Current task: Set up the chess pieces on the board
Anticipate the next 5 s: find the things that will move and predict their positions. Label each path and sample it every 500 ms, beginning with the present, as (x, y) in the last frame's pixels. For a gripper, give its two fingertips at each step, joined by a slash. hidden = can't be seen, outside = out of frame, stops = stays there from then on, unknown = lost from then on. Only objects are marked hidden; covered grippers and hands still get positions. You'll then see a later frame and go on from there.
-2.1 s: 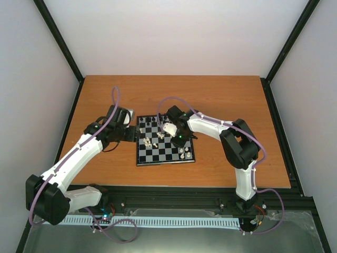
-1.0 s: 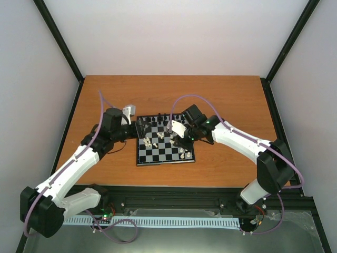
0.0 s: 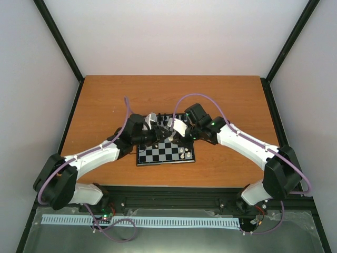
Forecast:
white chess piece: (171, 139) (172, 139) (172, 139) hidden hidden hidden hidden hidden (150, 158) stops
robot's left gripper: (168, 136)/(172, 133) (172, 136)/(174, 135) (174, 135)/(175, 135) (161, 132)/(162, 131) (143, 144)/(145, 144) (145, 149)/(147, 149) (150, 153)/(151, 154) (146, 155)/(152, 155) (144, 135)/(156, 137) (129, 132)/(142, 135) (127, 135)/(139, 137)
robot's right gripper: (173, 142)/(174, 139) (174, 141)/(175, 139) (174, 141)/(175, 138) (177, 141)/(181, 132) (179, 139)/(183, 130) (179, 141)/(183, 132) (179, 141)/(183, 132) (180, 142)/(183, 133) (181, 140)/(184, 131) (180, 134)/(180, 128) (173, 128)/(173, 122)

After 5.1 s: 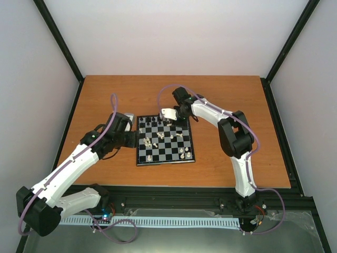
tall white chess piece: (171, 124) (171, 124) (171, 125) (171, 126) (172, 129) (173, 132) (174, 135) (174, 134) (174, 134) (171, 134) (162, 135)
robot's left gripper: (126, 135)/(139, 136) (126, 135)/(139, 136) (127, 134)/(139, 136) (127, 135)/(139, 136) (127, 135)/(139, 136) (128, 132)/(140, 134) (150, 124)/(157, 123) (166, 128)/(172, 127) (172, 131)/(175, 130) (172, 131)/(174, 130) (160, 129)/(162, 129)
robot's right gripper: (173, 126)/(173, 120) (174, 128)/(174, 121) (174, 128)/(174, 123) (174, 129)/(174, 125) (174, 128)/(174, 126) (172, 123)/(173, 120) (178, 139)/(178, 136) (177, 137)/(177, 134) (177, 137)/(177, 134) (176, 138)/(178, 132) (182, 134)/(186, 126)

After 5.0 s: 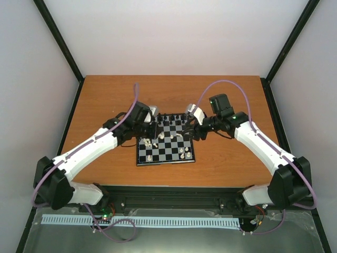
tall white chess piece: (161, 135) hidden hidden (168, 155) stops
robot's left gripper: (159, 131)/(161, 131) (163, 146)/(166, 147) (167, 150)/(169, 151) (168, 151)/(170, 152) (167, 150)/(172, 152) (168, 152)/(172, 153) (169, 152)/(172, 154) (168, 153)/(172, 155) (163, 144)/(171, 148) (132, 120)/(154, 124) (118, 114)/(141, 116)
robot's right gripper: (182, 134)/(186, 125) (186, 129)/(191, 120) stops

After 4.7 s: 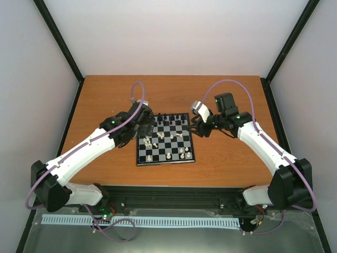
robot's left gripper: (128, 118)/(149, 123) (123, 117)/(136, 118) (130, 124)/(135, 123) (136, 128)/(141, 126) (138, 128)/(142, 127) (139, 129)/(143, 128) (140, 129)/(144, 128) (141, 129)/(144, 128) (140, 130)/(144, 130) (141, 130)/(144, 130) (144, 123)/(147, 122)

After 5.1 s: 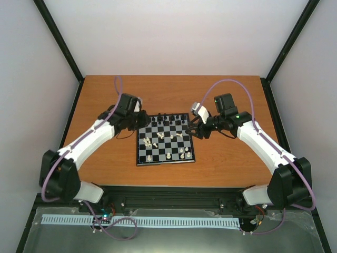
white pawn: hidden (156, 119) (157, 114) (156, 113) (156, 113) (156, 112) hidden hidden hidden hidden hidden
robot's left gripper: (148, 122)/(151, 121) (154, 115)/(156, 112) (155, 112)/(157, 109) (155, 111)/(156, 109) (155, 111)/(156, 109) (151, 113)/(156, 107) (128, 105)/(139, 100) (121, 114)/(132, 110) (121, 114)/(132, 110) stops
robot's right gripper: (186, 132)/(190, 124) (175, 123)/(179, 116) (160, 118)/(165, 110) (154, 117)/(158, 111) (154, 116)/(156, 113) (156, 115)/(157, 113) (168, 129)/(168, 127) (181, 135)/(180, 134) (181, 143)/(180, 141) (180, 143)/(179, 138) (179, 144)/(178, 138)

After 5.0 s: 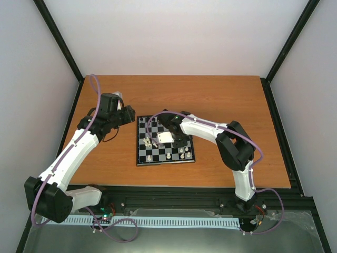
white pawn: hidden (177, 140) (177, 140) (177, 140) (177, 140) hidden (175, 150) stops
robot's right gripper: (179, 144)/(178, 138) (178, 136)/(178, 131) (176, 139)/(176, 134) (177, 141)/(178, 138) (176, 142)/(177, 140) (175, 148)/(175, 147) (175, 149)/(175, 148) (174, 150)/(175, 150) (173, 151)/(174, 147) (179, 129)/(181, 123) (180, 135)/(182, 129)

